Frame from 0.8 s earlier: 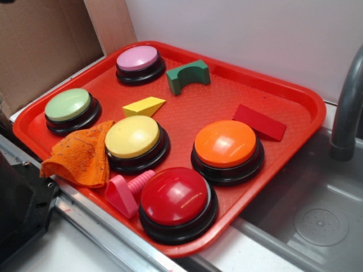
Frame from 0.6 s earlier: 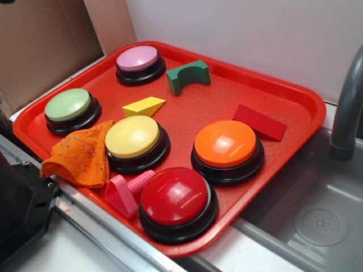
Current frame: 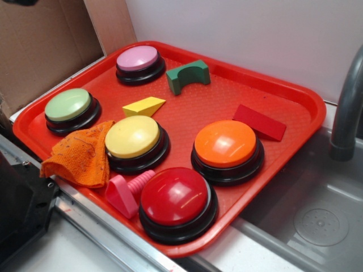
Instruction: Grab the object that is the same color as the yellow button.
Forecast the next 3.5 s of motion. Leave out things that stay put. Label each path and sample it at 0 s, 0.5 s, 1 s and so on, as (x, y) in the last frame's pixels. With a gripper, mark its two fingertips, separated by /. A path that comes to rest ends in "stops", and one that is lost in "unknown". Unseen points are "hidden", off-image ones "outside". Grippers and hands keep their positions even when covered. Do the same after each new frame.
yellow wedge block: (143, 108) (143, 108) (143, 108) (143, 108) (143, 108) (142, 109) (140, 109) (136, 89)
robot's right gripper: outside/(31, 3) (69, 17)/(105, 20) (113, 46)/(152, 47) (126, 82)/(165, 86) (122, 102)/(159, 108) (121, 112)/(158, 120) (128, 115)/(156, 120) (124, 80)/(153, 82)

